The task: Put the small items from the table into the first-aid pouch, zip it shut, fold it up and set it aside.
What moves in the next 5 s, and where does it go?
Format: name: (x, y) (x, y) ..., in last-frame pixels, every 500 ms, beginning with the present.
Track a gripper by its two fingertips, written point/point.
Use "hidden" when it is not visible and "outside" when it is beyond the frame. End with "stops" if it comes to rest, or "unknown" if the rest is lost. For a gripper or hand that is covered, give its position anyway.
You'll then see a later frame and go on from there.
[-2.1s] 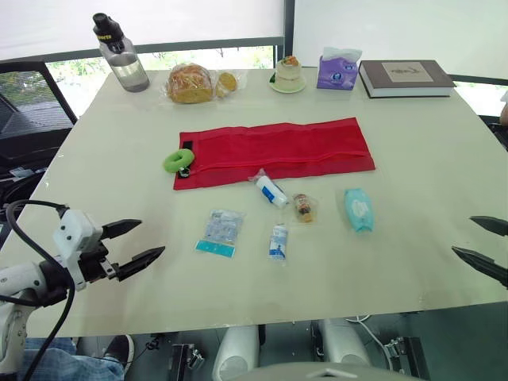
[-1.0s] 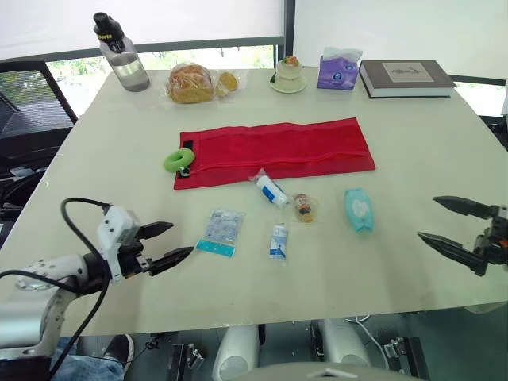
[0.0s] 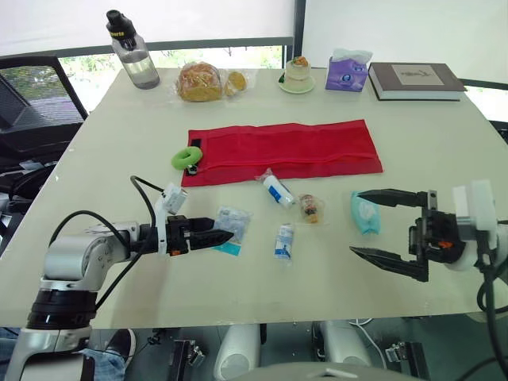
clear packet with teal strip: (229, 230) (249, 239) (246, 219) (259, 177) (275, 160) (283, 162) (288, 165) (294, 171) (307, 174) (311, 173) (312, 172)
left gripper: (215, 221)/(234, 234) (239, 237)/(241, 240) (235, 218)/(237, 221) (249, 179)/(251, 182) (264, 162)/(266, 165) (270, 164)/(272, 166) (271, 167)/(274, 169) (245, 160)/(257, 167) (203, 148)/(227, 162) (195, 152)/(215, 168) (204, 154)/(220, 165)
right gripper: (356, 194)/(348, 247) (353, 189)/(343, 239) (345, 183)/(329, 226) (318, 176)/(297, 198) (298, 173)/(281, 181) (287, 169)/(279, 174) (280, 170)/(279, 172) (287, 175)/(285, 178) (298, 178)/(297, 181) (302, 178)/(300, 180) (303, 177)/(301, 179)

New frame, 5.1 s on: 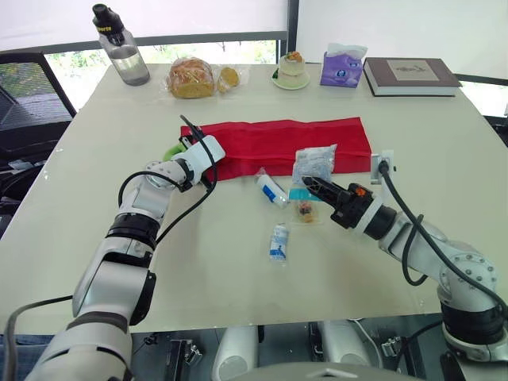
red first-aid pouch: (278, 150) (285, 150) (293, 154) (301, 158) (309, 162) (311, 164) (307, 164) (306, 163) (307, 160) (309, 161) (311, 162)
clear packet with teal strip: (313, 172) (313, 172) (300, 179) (287, 186) (274, 193) (262, 196) (253, 194) (252, 188) (255, 179) stops
white bandage roll with blue label: (272, 189) (275, 190) hidden hidden hidden hidden hidden hidden (264, 203) stops
left gripper: (206, 154)/(221, 164) (223, 155)/(227, 157) (233, 160)/(237, 163) (243, 166)/(246, 168) (252, 171)/(256, 173) (251, 177)/(254, 179) (244, 181)/(247, 183) (244, 179)/(248, 182) (248, 175)/(252, 178) stops
right gripper: (303, 177)/(302, 179) (303, 177)/(302, 179) (291, 183)/(290, 185) (279, 189)/(277, 192) (268, 195)/(265, 198) (256, 197)/(253, 200) (245, 196)/(243, 199) (246, 189)/(243, 192) (253, 178)/(251, 181) stops

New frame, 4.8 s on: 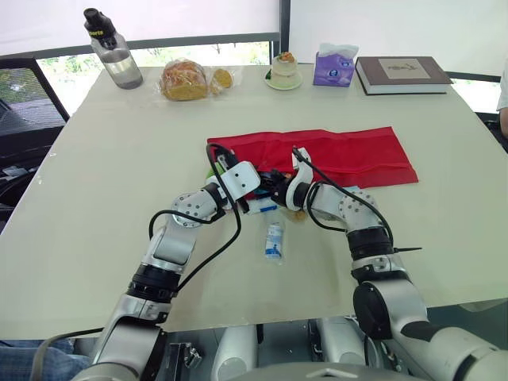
clear packet with teal strip: (256, 179) (255, 181) (257, 178) (254, 177) (253, 176) (254, 175) (254, 175) (252, 175) (251, 176) (248, 175) (244, 169)
right gripper: (253, 175)/(251, 179) (252, 178)/(250, 181) (256, 177)/(254, 181) (254, 176)/(251, 183) (254, 174)/(250, 184) (262, 170)/(256, 181) (275, 172)/(272, 174) (267, 175)/(264, 178) (259, 179)/(257, 181) (252, 178)/(249, 181) (248, 171)/(245, 173)

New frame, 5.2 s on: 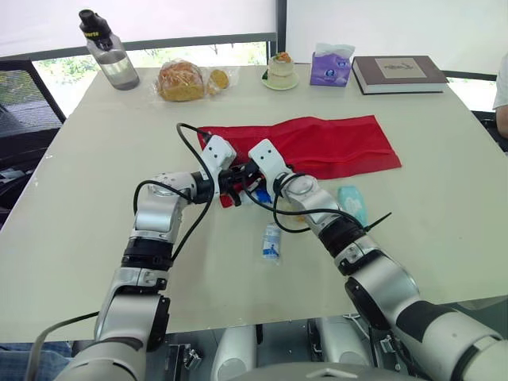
red first-aid pouch: (301, 153) (298, 159) (290, 164) (273, 168) (258, 170) (261, 171) (262, 170) (262, 168) stops
clear packet with teal strip: (242, 167) (238, 170) (227, 172) (205, 174) (188, 176) (189, 175) hidden hidden hidden hidden hidden
small brown bottle in clear wrapper: (298, 209) (301, 209) (303, 209) (304, 208) (305, 208) stops
left gripper: (256, 167)/(258, 170) (250, 172)/(253, 175) (238, 176)/(240, 178) (216, 178)/(218, 180) (197, 175)/(203, 182) (204, 152)/(221, 181) (239, 157)/(249, 184) (243, 162)/(250, 179) (246, 168)/(250, 174) stops
right gripper: (246, 167)/(244, 170) (254, 176)/(250, 179) (281, 171)/(274, 176) (329, 157)/(314, 173) (359, 164)/(334, 194) (359, 166)/(334, 198) (356, 168)/(333, 201) (372, 164)/(352, 200) (387, 160)/(371, 200) (375, 161)/(362, 201) (343, 164)/(334, 203)

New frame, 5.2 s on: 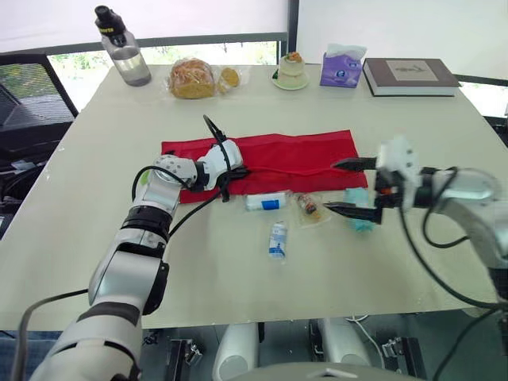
red first-aid pouch: (263, 166) (263, 166) (264, 165) (264, 165) (264, 165) (266, 166) (270, 167) (271, 167) stops
white bandage roll with blue label: (266, 201) (266, 200) (265, 199) (266, 200) (265, 197) (270, 190) (281, 182) (271, 190) (266, 190) (270, 202) (278, 194)
small brown bottle in clear wrapper: (309, 207) (309, 207) (310, 207) (310, 207) (310, 207) (310, 207) (309, 208) (308, 209) (303, 210) (312, 220) (314, 218)
left gripper: (248, 170)/(251, 172) (249, 170)/(252, 172) (249, 170)/(253, 172) (250, 170)/(253, 172) (251, 171)/(254, 173) (255, 170)/(257, 172) (262, 167)/(265, 169) (264, 167)/(267, 169) (265, 166)/(268, 168) (265, 164)/(268, 167) (264, 161)/(266, 164)
right gripper: (330, 166)/(322, 204) (311, 176)/(306, 204) (291, 186)/(289, 205) (280, 196)/(280, 202) (281, 194)/(281, 200) (285, 190)/(284, 195) (291, 185)/(289, 191) (281, 195)/(279, 199) (272, 196)/(270, 200) (278, 208)/(276, 212) (284, 201)/(283, 204)

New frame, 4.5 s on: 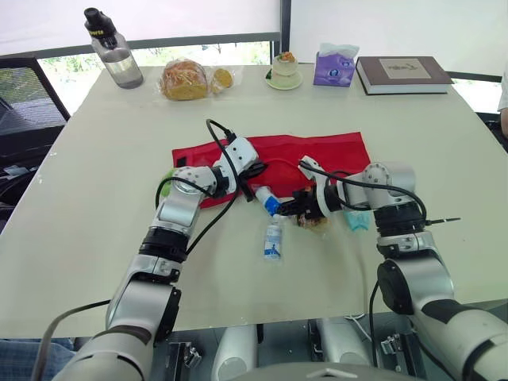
red first-aid pouch: (275, 167) (275, 165) (275, 163) (278, 161) (284, 165) (289, 168) stops
white bandage roll with blue label: (270, 202) (278, 194) (284, 182) (285, 187) (282, 184) (282, 173) (283, 176) (285, 178) (287, 172) (288, 164) (288, 161)
left gripper: (265, 164)/(268, 167) (264, 161)/(266, 164) (264, 159)/(266, 161) (270, 157)/(272, 159) (277, 163)/(280, 165) (283, 163)/(285, 165) (282, 166)/(285, 168) (281, 169)/(284, 172) (281, 171)/(283, 173) stops
right gripper: (278, 208)/(276, 212) (284, 201)/(283, 204) (287, 191)/(285, 194) (287, 194)/(286, 197) (282, 189)/(281, 192) (280, 175)/(279, 178) (275, 178)/(274, 181) (275, 182)/(274, 185) (279, 183)/(277, 186) (279, 180)/(278, 184) (281, 178)/(279, 181)

